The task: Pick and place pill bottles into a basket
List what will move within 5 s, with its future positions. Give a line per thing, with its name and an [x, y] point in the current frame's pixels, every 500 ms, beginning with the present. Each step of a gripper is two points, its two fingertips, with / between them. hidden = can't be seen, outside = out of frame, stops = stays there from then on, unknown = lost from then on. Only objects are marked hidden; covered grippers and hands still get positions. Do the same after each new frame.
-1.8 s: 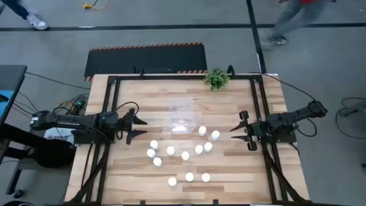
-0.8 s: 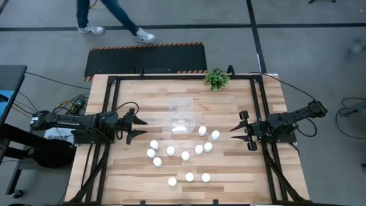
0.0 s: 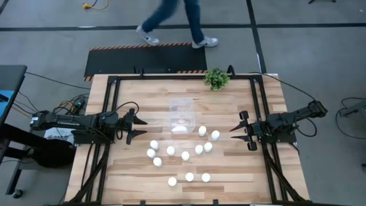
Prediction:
robot's right gripper: [230, 137]/[229, 132] [230, 137]/[229, 132] [230, 137]/[229, 132] [230, 137]/[229, 132] [231, 137]/[229, 132] [230, 136]/[229, 130] [229, 133]/[228, 128] [231, 131]/[230, 126] [227, 130]/[227, 125] stops

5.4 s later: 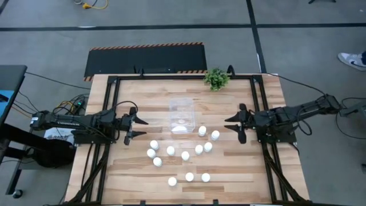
robot's right gripper: [223, 126]/[224, 121] [218, 127]/[218, 122] [217, 130]/[218, 122] [219, 137]/[221, 128] [217, 138]/[219, 129] [216, 135]/[218, 126] [216, 134]/[217, 125] [216, 136]/[217, 127] [216, 135]/[217, 126] [215, 137]/[216, 129] [216, 138]/[217, 130]

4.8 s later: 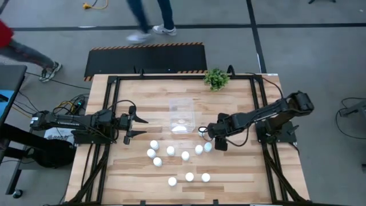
white pill bottle: hidden hidden hidden hidden hidden [207, 125] [204, 118] [198, 113] [190, 115] [186, 118] [186, 120]
robot's right gripper: [216, 138]/[217, 130] [215, 138]/[216, 129] [215, 137]/[216, 129] [215, 136]/[216, 130] [216, 136]/[216, 130] [211, 130]/[212, 125] [204, 117]/[204, 111] [198, 114]/[199, 108] [189, 117]/[189, 111] [187, 121]/[186, 115] [188, 123]/[187, 118]

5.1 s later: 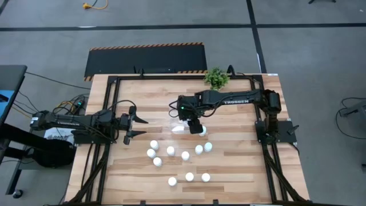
robot's right gripper: [188, 124]/[187, 118] [188, 125]/[187, 119] [188, 124]/[187, 118] [188, 124]/[187, 119] [189, 126]/[188, 121] [189, 126]/[187, 121] [189, 127]/[187, 120] [188, 123]/[187, 116] [200, 123]/[198, 115] [201, 130]/[199, 122] [207, 130]/[206, 121]

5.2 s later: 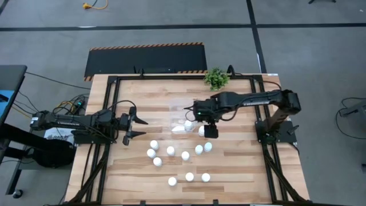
robot's right gripper: [206, 129]/[206, 120] [203, 131]/[204, 123] [203, 131]/[203, 123] [203, 131]/[203, 123] [203, 131]/[203, 123] [209, 129]/[208, 121] [211, 97]/[213, 88] [204, 118]/[204, 108] [206, 129]/[207, 120] [203, 133]/[204, 125] [202, 133]/[203, 125]

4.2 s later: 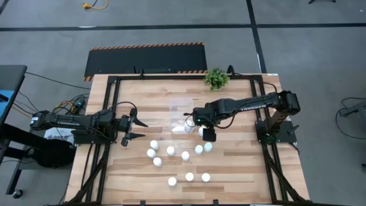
white pill bottle: [202, 131] [202, 131] [202, 131] [202, 131] [202, 131] [202, 131] [202, 129] [201, 122] [200, 116] [197, 113] [193, 110]
robot's right gripper: [204, 131]/[205, 123] [203, 133]/[204, 125] [202, 132]/[202, 124] [202, 132]/[203, 124] [203, 132]/[203, 125] [203, 131]/[203, 125] [203, 130]/[203, 124] [203, 123]/[203, 117] [200, 118]/[201, 111] [197, 116]/[198, 109] [194, 113]/[194, 107]

